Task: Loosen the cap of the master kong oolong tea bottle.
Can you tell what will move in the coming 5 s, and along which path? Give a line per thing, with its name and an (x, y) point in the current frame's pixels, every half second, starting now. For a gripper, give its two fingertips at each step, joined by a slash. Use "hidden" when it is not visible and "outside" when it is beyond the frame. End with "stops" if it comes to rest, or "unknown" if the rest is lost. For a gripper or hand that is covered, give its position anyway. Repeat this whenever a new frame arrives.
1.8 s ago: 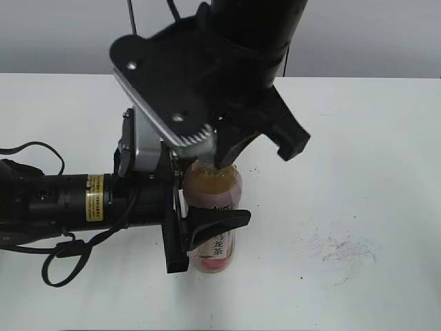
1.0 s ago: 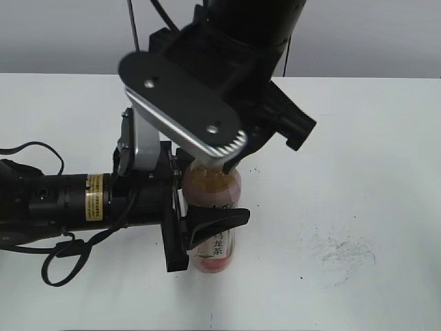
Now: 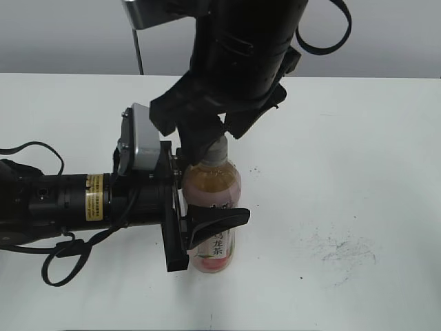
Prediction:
white bottle cap: (213, 147) hidden hidden hidden (210, 141) hidden hidden (319, 245) stops
robot's left gripper: (237, 180)/(246, 211) (237, 180)/(246, 210) (237, 180)/(246, 212) (237, 181)/(246, 212) (237, 180)/(246, 211) (237, 180)/(246, 211) (237, 180)/(246, 211) (237, 180)/(246, 211) (236, 178)/(246, 211) (232, 161)/(247, 199) (230, 119)/(247, 159)
robot's right gripper: (195, 156)/(228, 134) (205, 153)/(218, 137) (216, 157)/(203, 136) (221, 150)/(194, 145) (216, 136)/(189, 134) (305, 144)/(286, 129) (324, 235)/(309, 221) (329, 253)/(313, 229) (335, 210)/(317, 177) (328, 204)/(311, 171) (322, 183)/(312, 149)

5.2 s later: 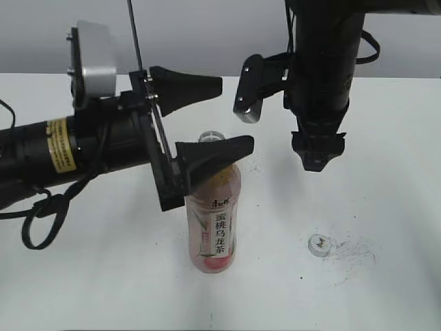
robot's left gripper: (227, 94)/(246, 136) (179, 27)/(208, 69) (12, 42)/(59, 62) outside outside stops
robot's right gripper: (315, 170)/(313, 136) (310, 162)/(326, 131) (323, 120)/(350, 89) (384, 120)/(419, 84) outside outside stops

